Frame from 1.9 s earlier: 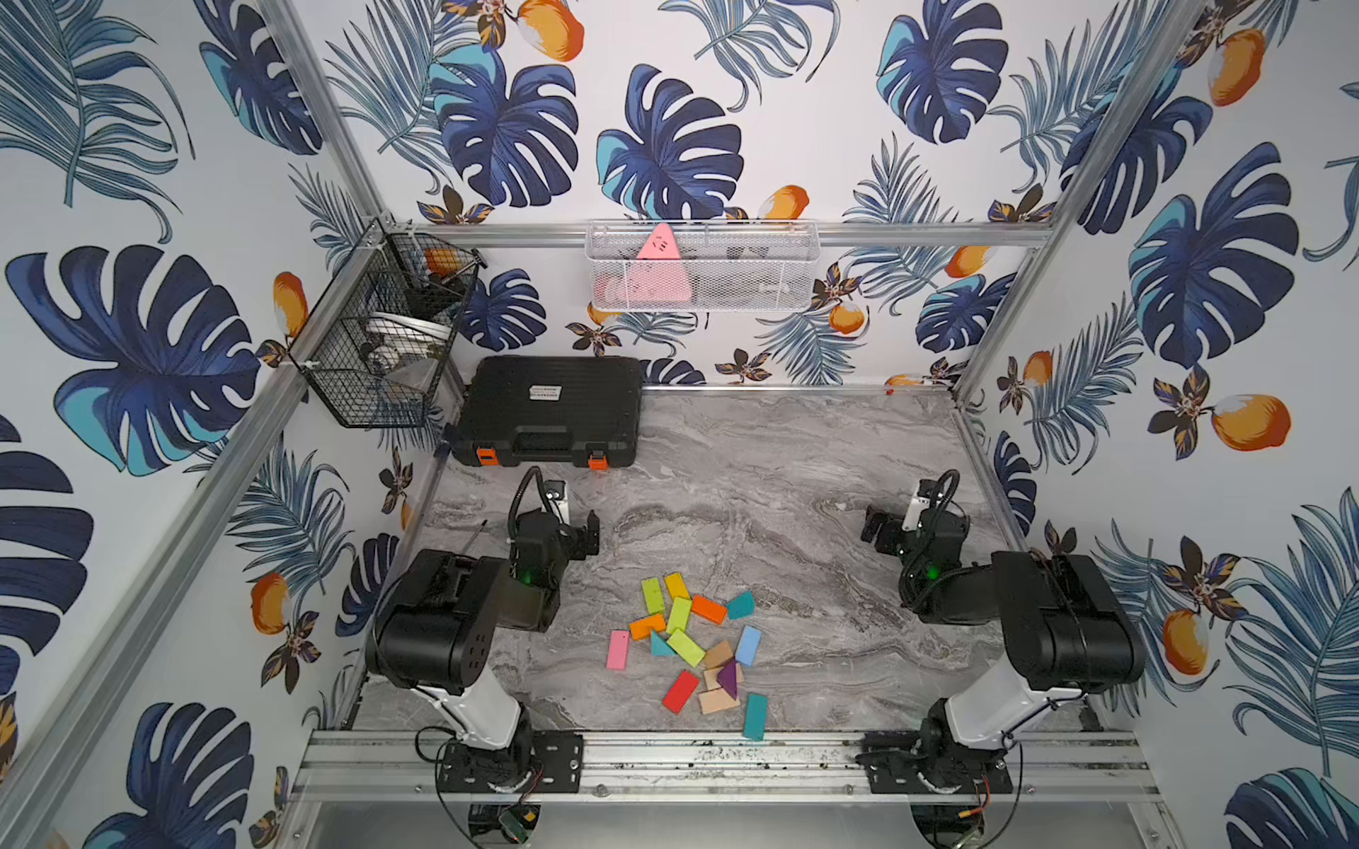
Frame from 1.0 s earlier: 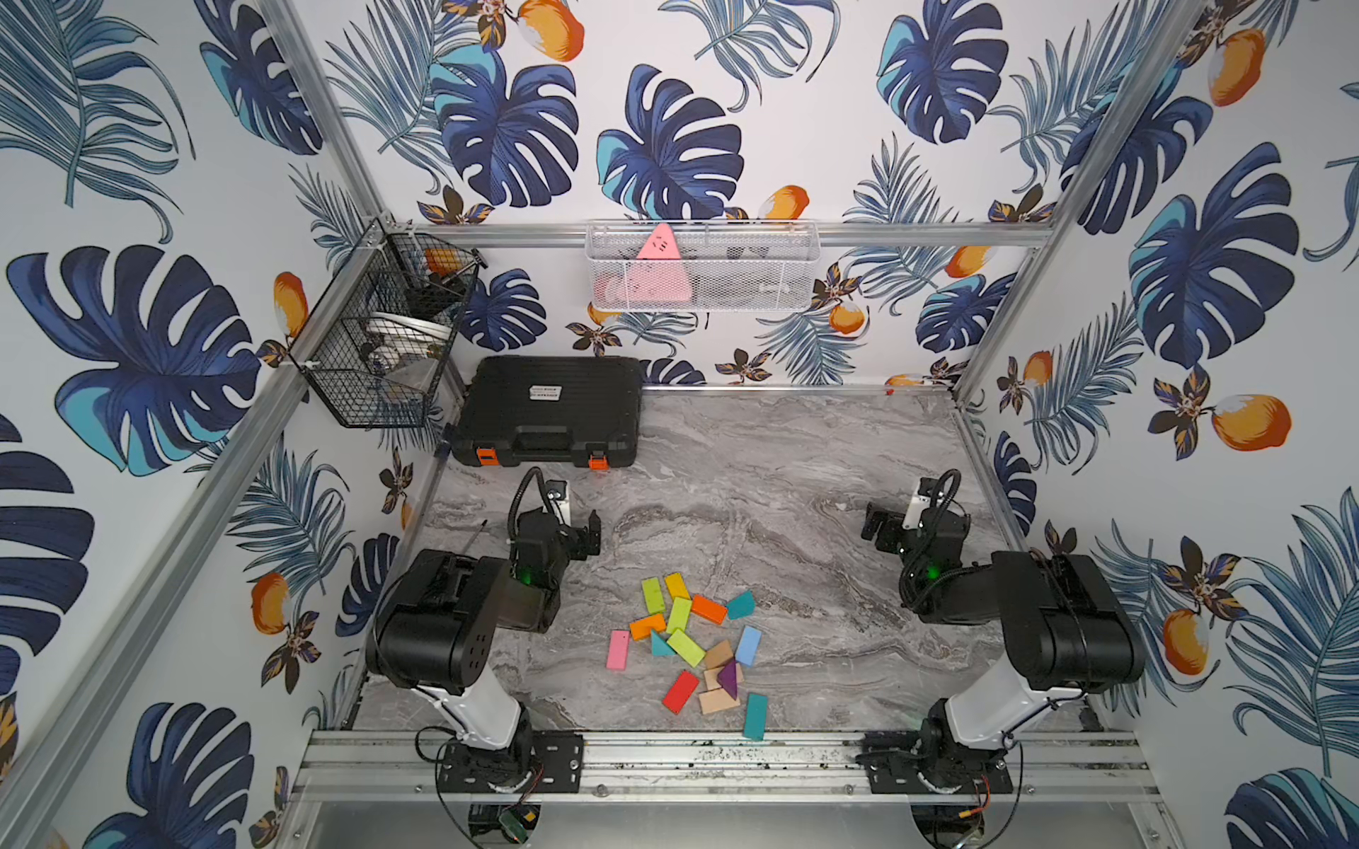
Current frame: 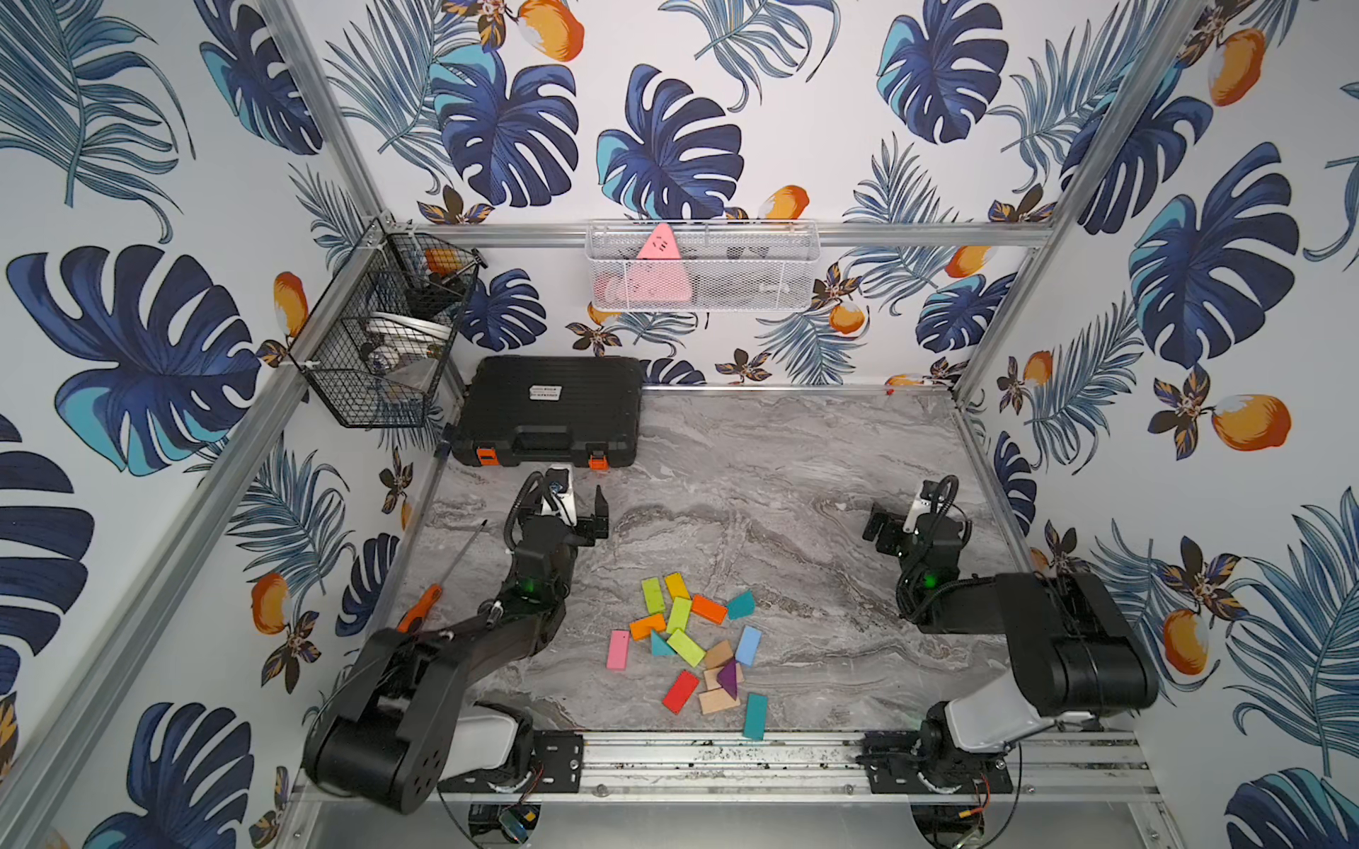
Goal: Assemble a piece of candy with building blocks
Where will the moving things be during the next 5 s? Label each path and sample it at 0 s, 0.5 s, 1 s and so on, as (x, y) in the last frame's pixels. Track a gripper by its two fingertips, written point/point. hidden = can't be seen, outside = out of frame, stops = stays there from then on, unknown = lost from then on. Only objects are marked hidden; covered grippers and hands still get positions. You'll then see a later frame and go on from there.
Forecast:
dark orange block: (707, 609) (707, 609) (707, 609) hidden hidden hidden hidden hidden (784, 517) (777, 541) (776, 540)
robot's left gripper: (542, 487)/(597, 489) (552, 455)/(599, 438) (546, 543)/(593, 541) (535, 549)/(583, 546) (532, 549)/(580, 545) (532, 549)/(580, 545) (531, 550)/(579, 546) (532, 550)/(580, 546) (540, 551)/(587, 549) stops
robot's right gripper: (875, 505)/(926, 516) (840, 459)/(882, 469) (712, 586)/(749, 558) (701, 623)/(727, 589) (697, 631)/(716, 600) (700, 621)/(708, 605) (704, 595)/(713, 581) (775, 497)/(786, 490) (781, 525)/(789, 515) (778, 552)/(780, 539) (776, 551)/(780, 521)

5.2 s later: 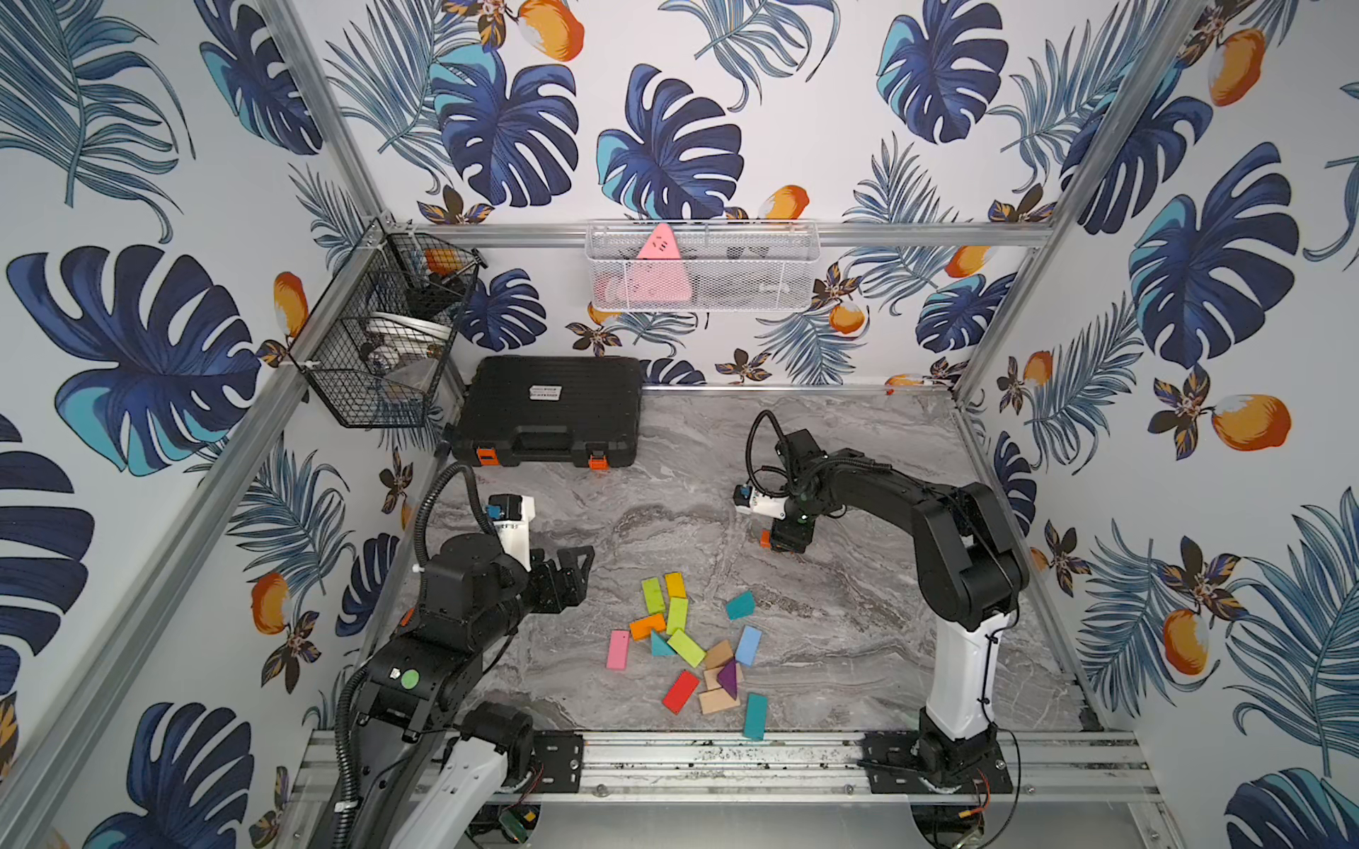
robot's left gripper: (546, 552)/(593, 551) (549, 553)/(596, 552) (588, 558)/(623, 556) (669, 622)/(702, 634) (667, 615)/(699, 628) (669, 614)/(698, 625) (673, 613)/(689, 619) (730, 550)/(745, 560) (815, 523)/(826, 536) (825, 539)/(832, 552) (820, 542)/(824, 556)
robot's right gripper: (776, 550)/(782, 517) (781, 545)/(790, 512) (763, 532)/(792, 502) (772, 531)/(803, 523) (775, 531)/(805, 526) (774, 533)/(803, 529) (773, 533)/(802, 529) (800, 531)/(833, 531) (870, 520)/(902, 543) (884, 527)/(915, 554) (877, 527)/(908, 554)

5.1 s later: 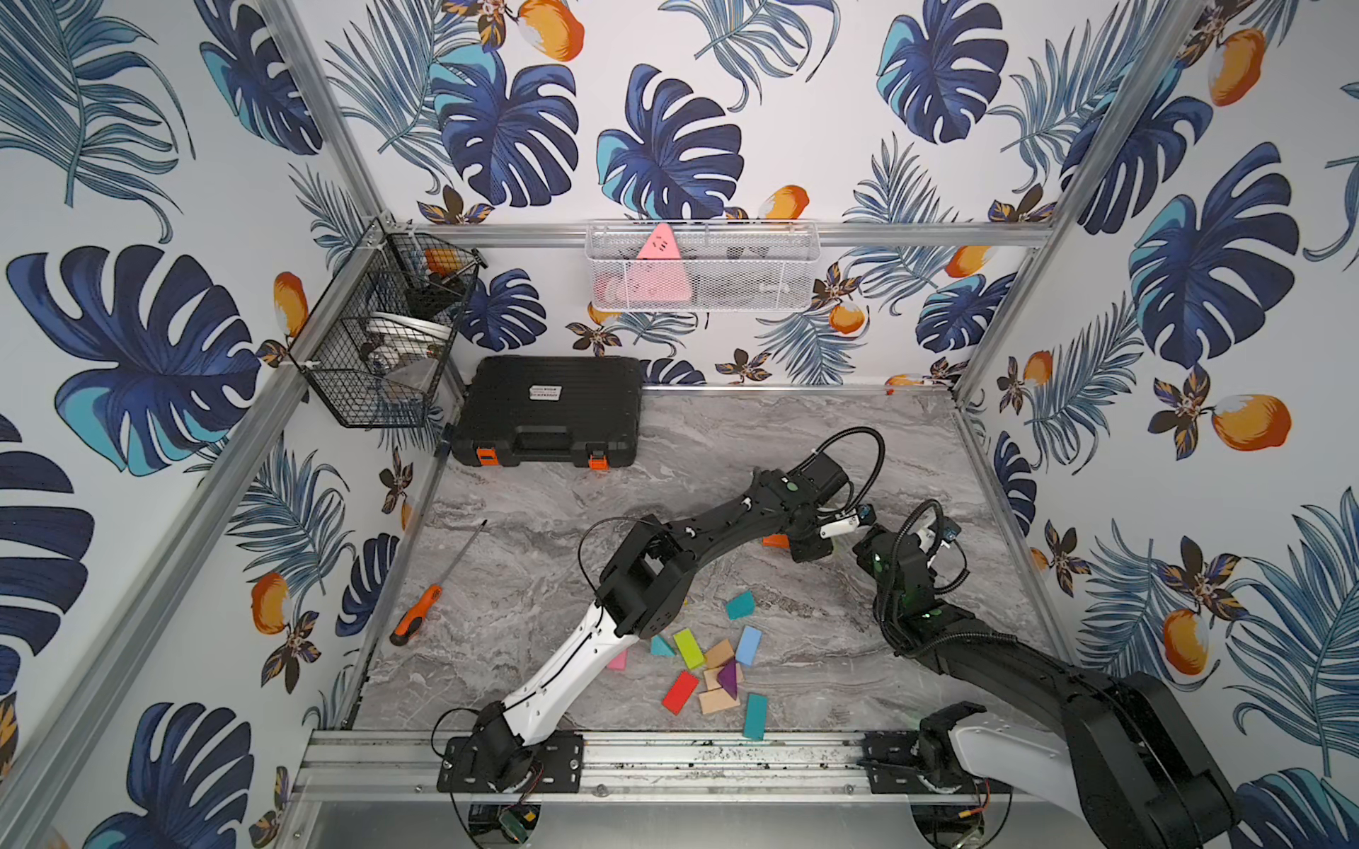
robot's left gripper: (819, 539)/(823, 553) (814, 531)/(817, 545) (810, 529)/(813, 544) (806, 519)/(812, 548) (817, 464)/(831, 499) (672, 499)/(705, 530) (597, 556)/(635, 577) stops
robot's right gripper: (875, 526)/(906, 553) (866, 524)/(898, 550) (859, 524)/(892, 549) (856, 524)/(890, 548) (848, 517)/(883, 539) (746, 517)/(778, 520) (655, 584)/(688, 573) (661, 587)/(687, 578) (660, 586)/(683, 579) (678, 594)/(699, 586) (683, 589)/(697, 581)

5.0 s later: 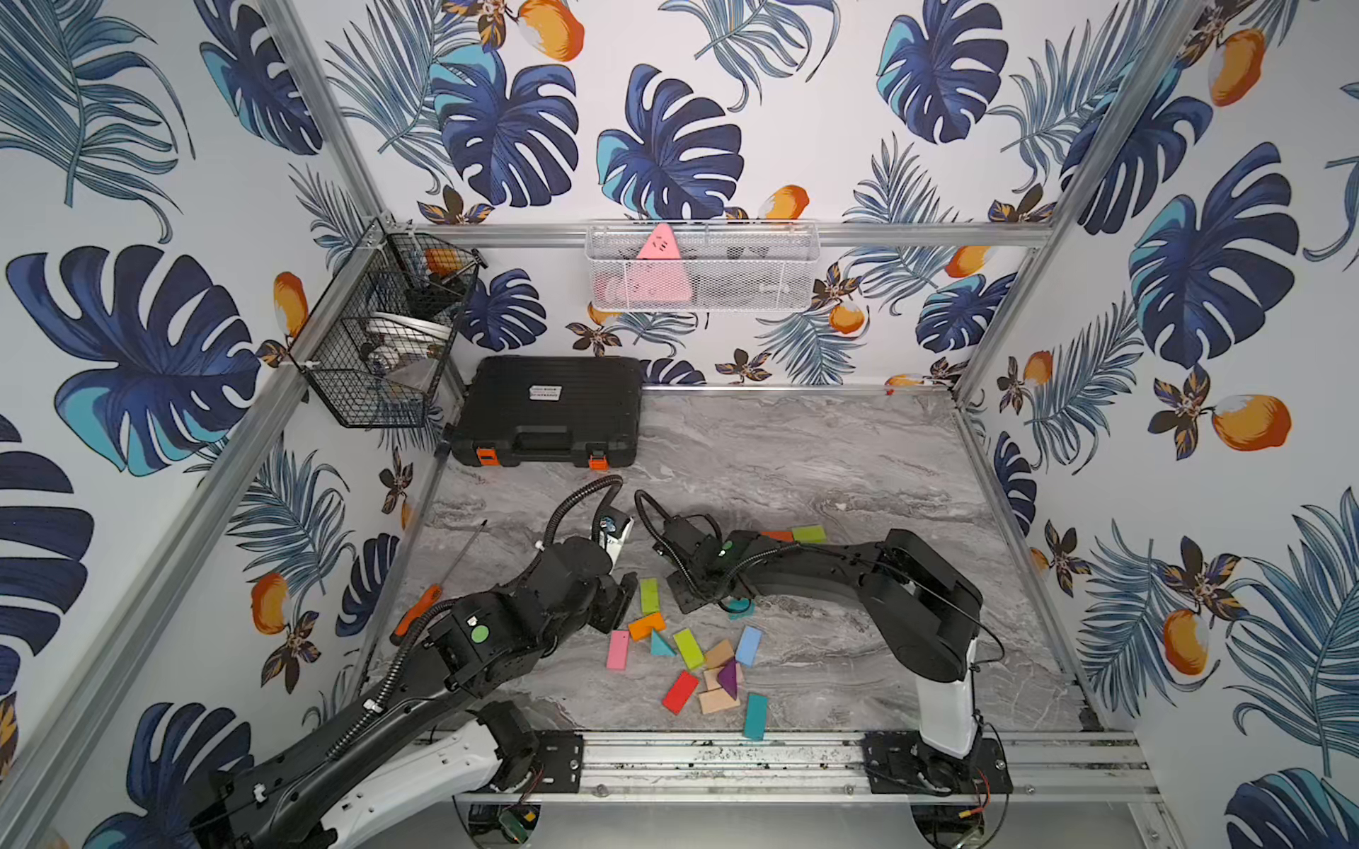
yellow block: hidden (737, 516) (771, 562) stops
robot's left gripper: (597, 556)/(634, 576) (597, 556)/(633, 576) (601, 559)/(638, 580) (602, 559)/(638, 580) (603, 560)/(639, 581) (604, 560)/(639, 581) (606, 563)/(643, 581) (623, 604)/(657, 611) (639, 596)/(671, 601) (643, 597)/(664, 599) (675, 559)/(690, 563)
robot's right gripper: (683, 589)/(697, 581) (734, 504)/(747, 495) (766, 569)/(771, 554) (775, 574)/(778, 559) (775, 577)/(776, 562) (774, 574)/(777, 549) (770, 540)/(788, 508) (783, 547)/(814, 527) (784, 545)/(815, 528) (783, 544)/(814, 528) (802, 549)/(836, 538)

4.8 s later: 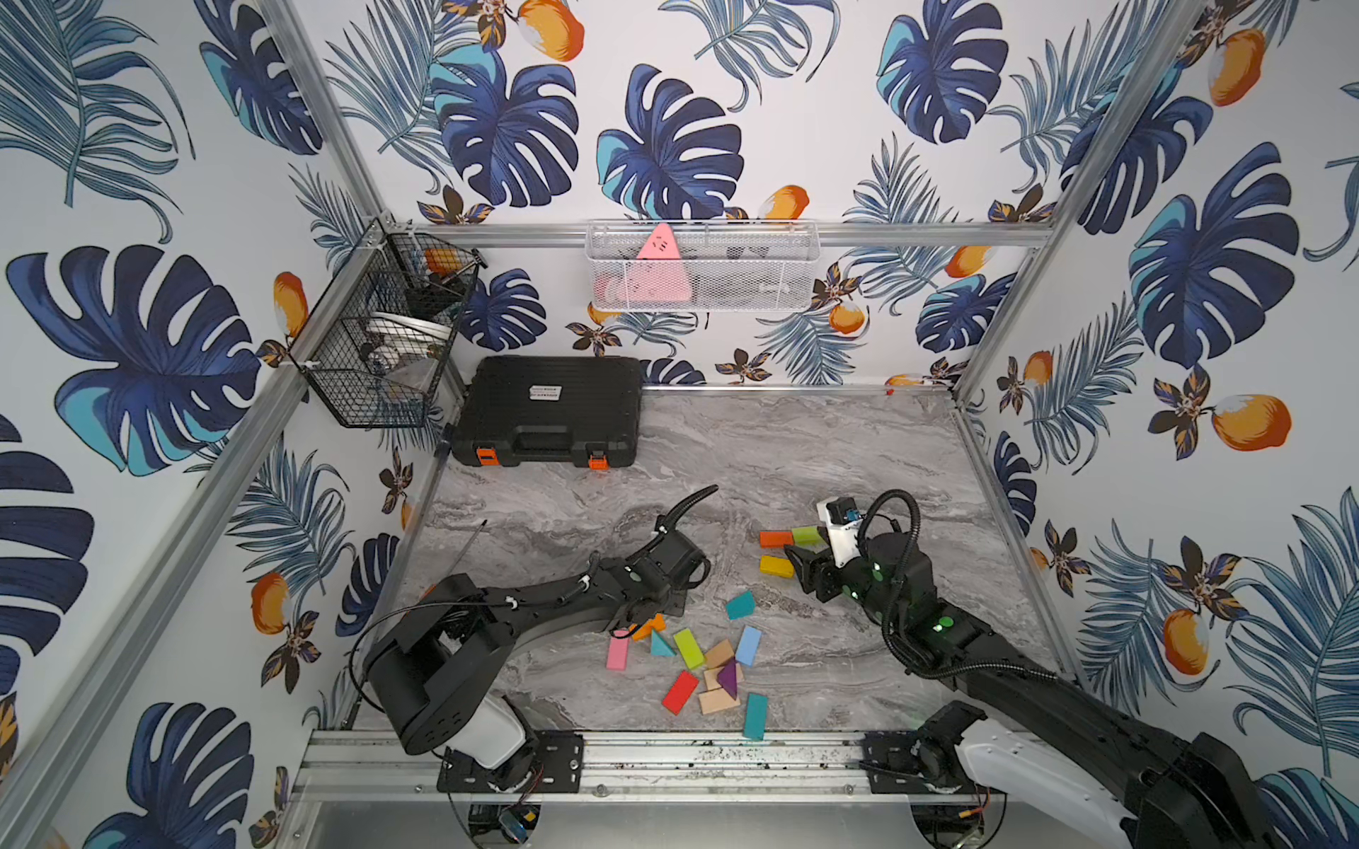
robot's left gripper: (655, 582)/(671, 585) (759, 538)/(773, 548) (823, 545)/(832, 558) (825, 553)/(832, 567) (812, 555)/(817, 569) (808, 538)/(819, 566) (785, 484)/(805, 513) (620, 548)/(656, 570) (570, 555)/(610, 570) (556, 555)/(597, 568) (558, 555)/(599, 568)
robot's right gripper: (786, 546)/(818, 530) (861, 534)/(900, 544) (911, 543)/(947, 570) (904, 547)/(941, 574) (896, 545)/(934, 572) (891, 544)/(930, 571) (879, 540)/(920, 564) (814, 516)/(850, 523) (699, 609)/(734, 599) (670, 647)/(705, 630) (676, 657)/(705, 641)

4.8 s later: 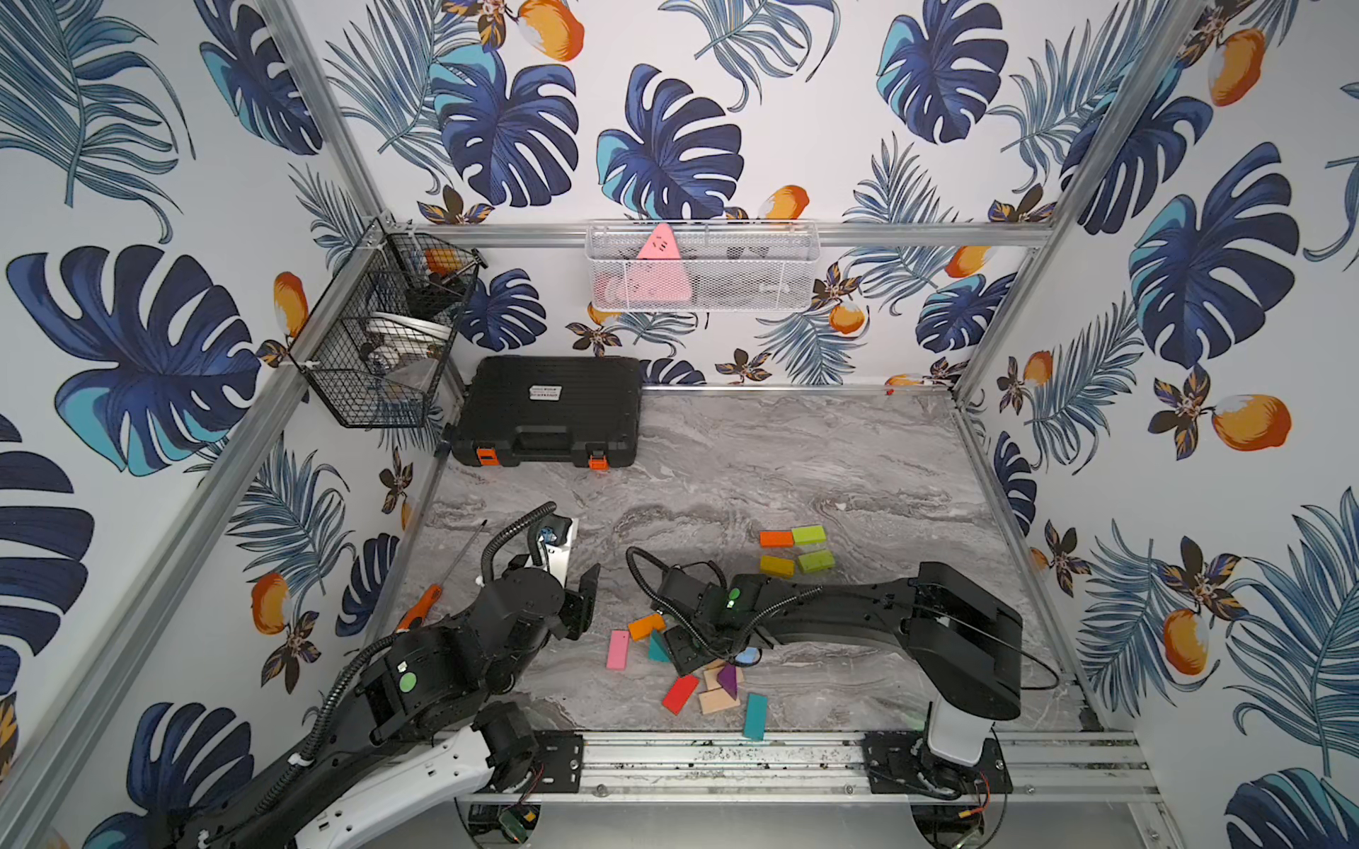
robot's left gripper: (558, 555)/(599, 568) (560, 555)/(601, 569) (559, 555)/(600, 569) (559, 556)/(600, 569) (561, 557)/(602, 571) (564, 558)/(604, 573) (566, 559)/(606, 573) (567, 559)/(607, 574) (567, 559)/(608, 574) (575, 561)/(615, 576) (618, 597)/(653, 608)
robot's right gripper: (672, 655)/(703, 638) (678, 654)/(703, 640) (678, 638)/(693, 630) (733, 550)/(749, 547) (764, 554)/(777, 545) (767, 593)/(774, 578) (770, 608)/(774, 592) (769, 605)/(775, 582) (773, 602)/(780, 574) (767, 573)/(783, 541) (758, 571)/(784, 551)

